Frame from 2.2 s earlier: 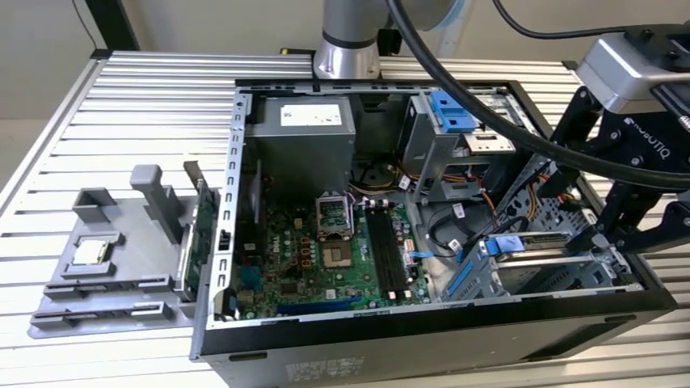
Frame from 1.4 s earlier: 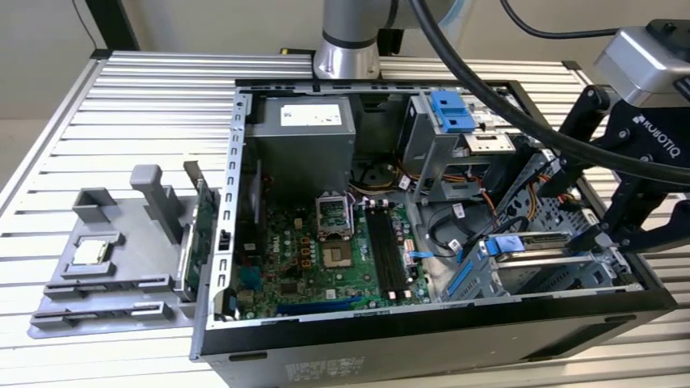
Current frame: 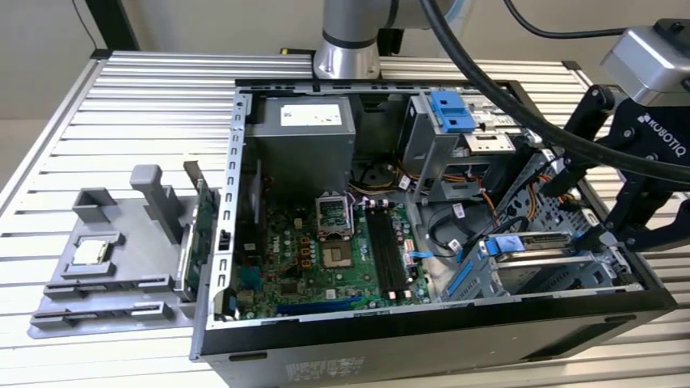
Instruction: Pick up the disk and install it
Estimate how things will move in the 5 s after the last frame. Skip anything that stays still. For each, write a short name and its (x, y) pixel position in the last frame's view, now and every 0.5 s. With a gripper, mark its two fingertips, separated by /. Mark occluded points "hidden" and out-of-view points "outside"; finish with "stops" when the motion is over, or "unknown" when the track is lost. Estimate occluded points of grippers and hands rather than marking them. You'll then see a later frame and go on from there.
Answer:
gripper: (551, 179)/(600, 257) (552, 178)/(601, 255) (549, 175)/(596, 249) (551, 173)/(597, 245) (551, 173)/(598, 245) (552, 173)/(598, 245) (552, 173)/(598, 245) (557, 173)/(603, 244) (557, 174)/(604, 245) (554, 175)/(600, 245) (549, 173)/(594, 241)

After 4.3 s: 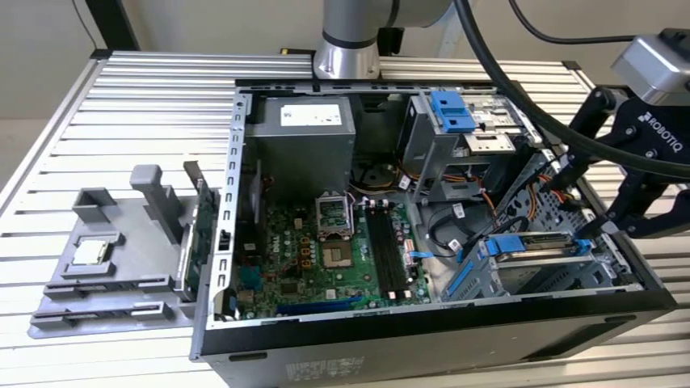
gripper: (555, 175)/(602, 245) (551, 174)/(597, 243) (547, 171)/(591, 238) (552, 170)/(596, 236) (551, 170)/(595, 236) (550, 170)/(594, 236) (550, 171)/(593, 236) (551, 171)/(594, 236) (551, 171)/(595, 236) (551, 170)/(595, 236) (563, 208)/(563, 208)

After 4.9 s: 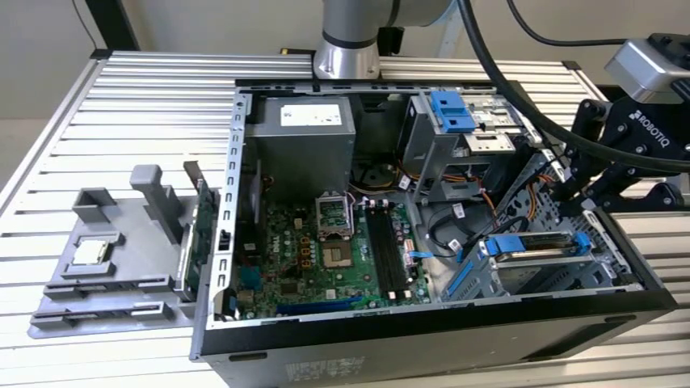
gripper: (551, 172)/(594, 235) (563, 208)/(563, 208) (563, 208)/(563, 208) (563, 208)/(563, 208) (563, 208)/(563, 208) (561, 208)/(561, 208) (553, 209)/(553, 209) (550, 210)/(550, 210) (550, 211)/(550, 211) (551, 214)/(551, 214) (555, 219)/(555, 219)

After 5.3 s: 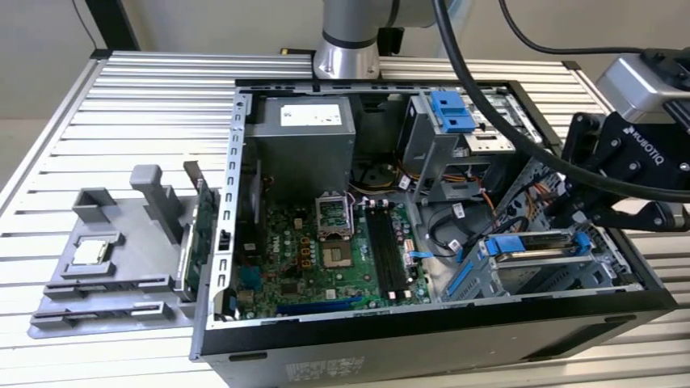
gripper: (556, 221)/(556, 221) (558, 224)/(558, 224) (556, 227)/(556, 227) (552, 228)/(552, 228) (552, 228)/(552, 228) (553, 230)/(553, 230) (553, 233)/(553, 233) stops

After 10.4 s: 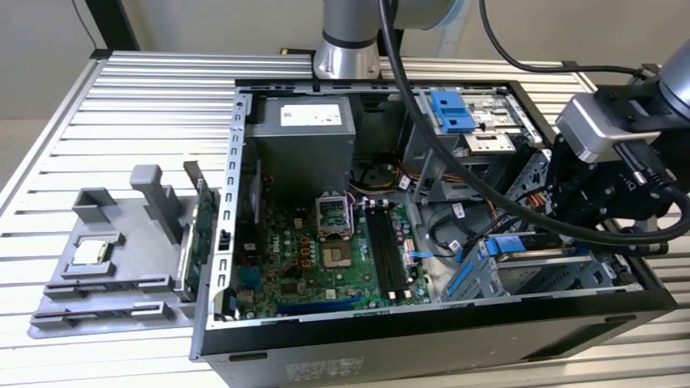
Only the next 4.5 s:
gripper: (547, 239)/(547, 239) (545, 240)/(545, 240) (544, 241)/(544, 241) (544, 241)/(544, 241) (533, 201)/(573, 273) (537, 195)/(578, 268) (542, 189)/(584, 263) (543, 188)/(586, 262) (554, 227)/(554, 227) (556, 225)/(556, 225)

